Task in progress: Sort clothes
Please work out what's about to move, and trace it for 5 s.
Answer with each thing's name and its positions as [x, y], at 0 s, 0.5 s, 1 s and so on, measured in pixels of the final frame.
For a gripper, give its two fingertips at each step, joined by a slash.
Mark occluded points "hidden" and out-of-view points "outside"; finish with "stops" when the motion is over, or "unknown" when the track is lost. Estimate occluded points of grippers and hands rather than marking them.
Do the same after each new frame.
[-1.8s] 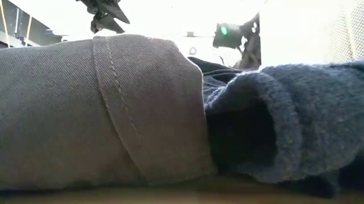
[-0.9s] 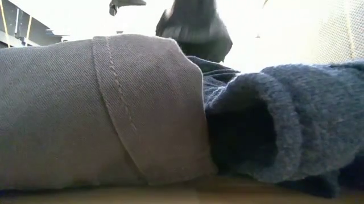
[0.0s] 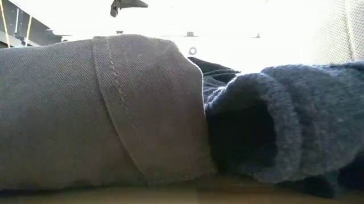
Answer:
dark blue-gray sweater: [282, 124] [282, 124] [282, 124] [282, 124] [282, 124] [282, 116] [283, 109] hidden hidden hidden hidden

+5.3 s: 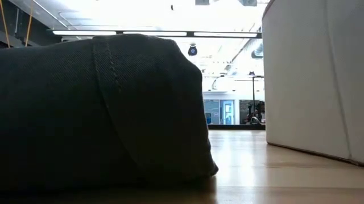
left gripper: outside outside [11, 108]/[43, 105] [16, 125]/[36, 123] [23, 125]/[30, 125] outside outside [23, 130]/[51, 127] [31, 119]/[38, 119] outside outside

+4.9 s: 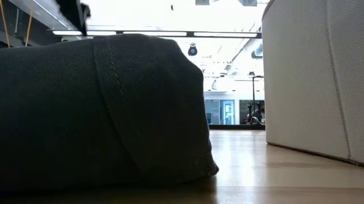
left gripper: outside [26, 130]/[57, 127] [40, 131]/[47, 131] outside outside outside [88, 85]/[102, 80] outside outside outside outside

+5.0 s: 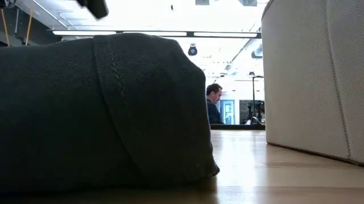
gray-brown trousers: [104, 112] [111, 113] [87, 84] [68, 24] [161, 2] [245, 3] hidden hidden hidden hidden hidden

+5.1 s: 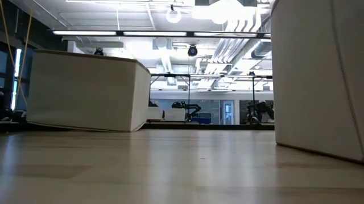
bright blue garment: hidden hidden hidden [78, 86] [134, 31] [113, 36] hidden hidden hidden hidden hidden
left gripper: outside outside outside [20, 113]/[27, 112] outside [109, 34]/[117, 32] [94, 80]/[108, 78] [107, 65]/[123, 61] [123, 50]/[127, 39] [124, 25]/[127, 16] [120, 11]/[121, 6]

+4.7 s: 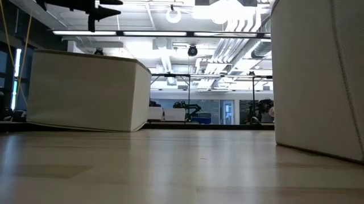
left gripper: [122, 12]/[123, 3] [119, 10]/[119, 9] [117, 5]/[117, 3] [117, 5]/[117, 4] [117, 7]/[117, 6] [117, 9]/[117, 7] [117, 10]/[117, 8] outside [111, 2]/[111, 1] [100, 14]/[100, 12] [81, 33]/[82, 30]

